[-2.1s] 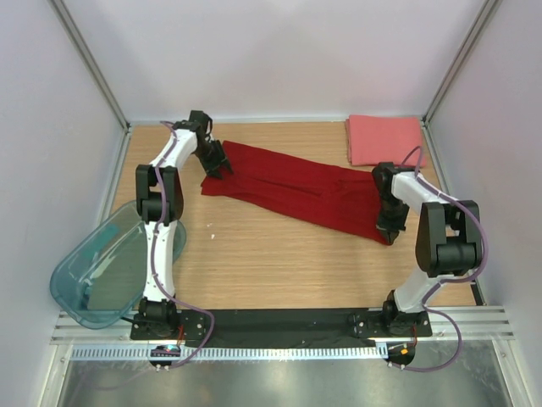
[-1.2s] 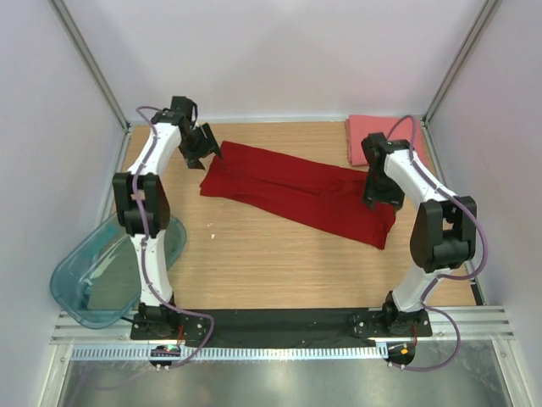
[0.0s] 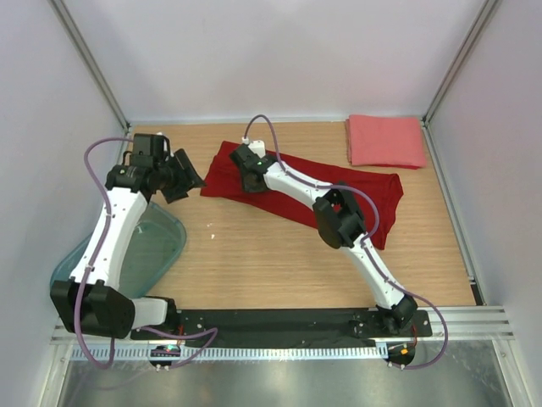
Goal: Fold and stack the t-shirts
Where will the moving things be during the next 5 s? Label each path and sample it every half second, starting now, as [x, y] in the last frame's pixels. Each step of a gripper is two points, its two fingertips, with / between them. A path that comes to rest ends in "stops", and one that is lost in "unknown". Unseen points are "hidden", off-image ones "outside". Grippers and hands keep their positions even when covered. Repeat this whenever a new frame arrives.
dark red t-shirt: [303, 192] [303, 192] [303, 192] [305, 195] [313, 209] [321, 236] [321, 236] [321, 236] [307, 241] [272, 255] [255, 235]
robot's left gripper: [189, 193]/[204, 184] [184, 197]/[200, 187] [183, 196]/[199, 186] [183, 195]/[198, 185] [179, 189]/[195, 178] [180, 201]/[197, 191] [185, 209]/[201, 200] [207, 221]/[223, 214] [210, 220]/[226, 214] [206, 221]/[223, 216] [201, 218]/[218, 212]
robot's right gripper: [251, 189]/[264, 188] [252, 185]/[267, 180] [236, 181]/[246, 178] [229, 189]/[239, 185] [244, 218]/[254, 213] [278, 280]/[291, 273] [323, 185]/[346, 192] [352, 190]/[373, 198] [353, 198]/[373, 206] [309, 201]/[329, 205] [257, 187]/[277, 186]

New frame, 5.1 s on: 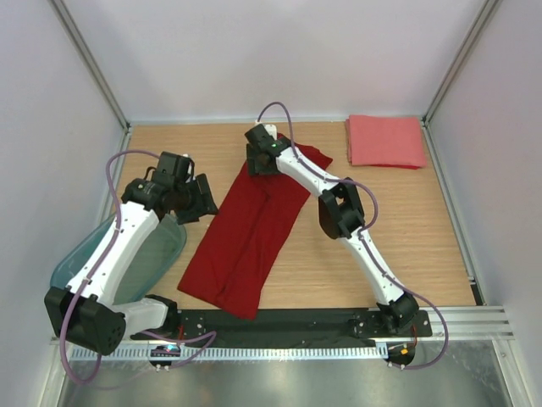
dark red t-shirt: [252, 226] [260, 212] [261, 211] [263, 207] [269, 195] [271, 194] [271, 194] [279, 200] [290, 206] stops
robot's left gripper: [200, 218]/[217, 211] [206, 219]/[224, 212] [200, 220]/[219, 214] [197, 223]/[217, 217] [206, 238]/[227, 235] [218, 246]/[236, 245] [204, 229]/[221, 227] [201, 232]/[221, 230] [224, 256]/[244, 254] [230, 275]/[249, 270] [234, 282]/[249, 276]
robot's right gripper: [256, 173]/[275, 172] [268, 156]/[289, 153] [276, 149]/[298, 152] [282, 176]/[303, 179] [292, 161]/[314, 159] [278, 185]/[301, 182] [257, 265]/[270, 258] [274, 270]/[282, 265] [312, 285]/[328, 280] [318, 285]/[338, 287] [308, 285]/[324, 289]

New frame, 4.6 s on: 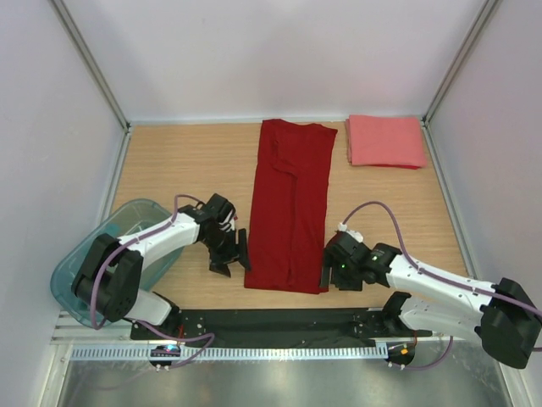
dark red t-shirt: [290, 207] [290, 207] [290, 207] [290, 207] [290, 207] [290, 207] [292, 209] [293, 198] [295, 184] [294, 179] [293, 178]
robot's left gripper: [232, 275]/[250, 270] [234, 283]/[250, 277] [237, 283]/[252, 278] [240, 284]/[251, 280] [243, 285]/[252, 282] [246, 285]/[251, 283] [248, 286]/[248, 286] [258, 246]/[258, 246] [263, 201]/[263, 201] [264, 188]/[264, 188] [262, 186]/[262, 186]
robot's right gripper: [319, 285]/[339, 288] [305, 285]/[320, 289] [311, 288]/[323, 292] [315, 284]/[328, 289] [317, 286]/[328, 289] [319, 287]/[326, 289] [323, 292]/[323, 292] [329, 261]/[329, 261] [330, 215]/[330, 215] [327, 198]/[327, 198] [322, 195]/[322, 195]

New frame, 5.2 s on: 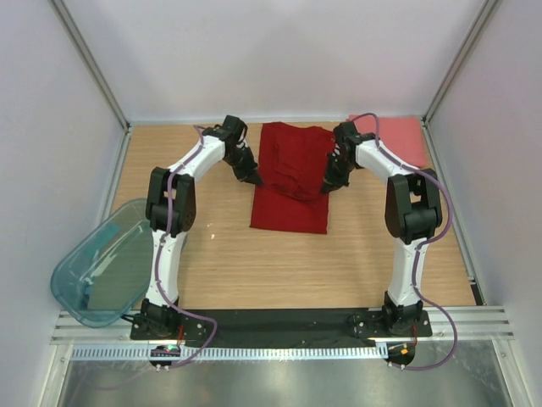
dark red t-shirt: [293, 178] [293, 176] [293, 176] [294, 174] [295, 173] [295, 173] [295, 174] [294, 177] [294, 181] [288, 192] [275, 211]
robot's left gripper: [262, 184]/[262, 184] [264, 176]/[265, 175] [239, 183]/[252, 177] [257, 212]/[268, 208] [267, 204]/[277, 201] [259, 206]/[266, 203] [260, 216]/[265, 213] [256, 211]/[260, 210] [271, 219]/[274, 217] [261, 242]/[264, 240] [252, 235]/[261, 232]
robot's right gripper: [323, 192]/[323, 192] [324, 187]/[325, 187] [322, 180]/[335, 182] [306, 188]/[313, 188] [309, 164]/[318, 165] [304, 183]/[304, 183] [306, 220]/[306, 220] [308, 218]/[308, 218] [316, 226]/[316, 226] [325, 254]/[325, 254] [325, 237]/[325, 237]

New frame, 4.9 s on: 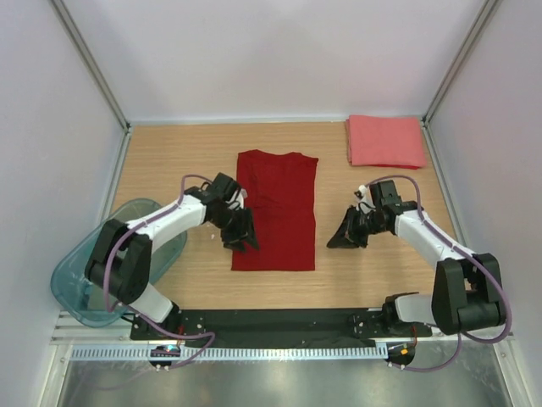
robot's left gripper: [247, 250]/[258, 247] [256, 218]/[258, 217] [253, 221]/[255, 221] [248, 198]/[253, 196] [246, 210]/[249, 209] [226, 201]/[241, 198] [218, 247]/[233, 244] [224, 255]/[238, 252] [231, 258]/[243, 254] [237, 259]/[242, 257] [237, 253]/[237, 253]
robot's right gripper: [328, 245]/[329, 245] [294, 218]/[295, 218] [306, 216]/[306, 217] [300, 201]/[300, 201] [308, 209]/[308, 209] [324, 204]/[329, 206] [315, 259]/[327, 264] [310, 254]/[319, 258] [307, 255]/[314, 259] [304, 257]/[309, 259] [307, 255]/[307, 255]

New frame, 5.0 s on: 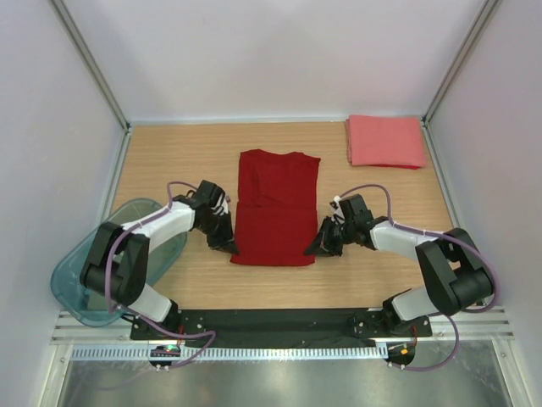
dark red t-shirt: [276, 209] [277, 211] [278, 205] [279, 198] [278, 192] [278, 184] [278, 177] [278, 177] [278, 178] [281, 197] [286, 224]
robot's left gripper: [237, 252]/[237, 252] [237, 247]/[237, 247] [239, 240]/[239, 240] [249, 190]/[249, 190] [250, 182]/[250, 182] [251, 171]/[251, 171] [239, 160]/[250, 152] [226, 177]/[240, 169] [238, 196]/[248, 191] [247, 212]/[247, 212] [239, 223]/[243, 221]
robot's right gripper: [306, 253]/[306, 253] [309, 253]/[309, 253] [314, 248]/[314, 248] [311, 198]/[311, 198] [308, 189]/[308, 189] [308, 176]/[308, 176] [303, 155]/[308, 163] [321, 165]/[333, 175] [307, 195]/[318, 202] [318, 214]/[318, 214] [326, 227]/[340, 233]

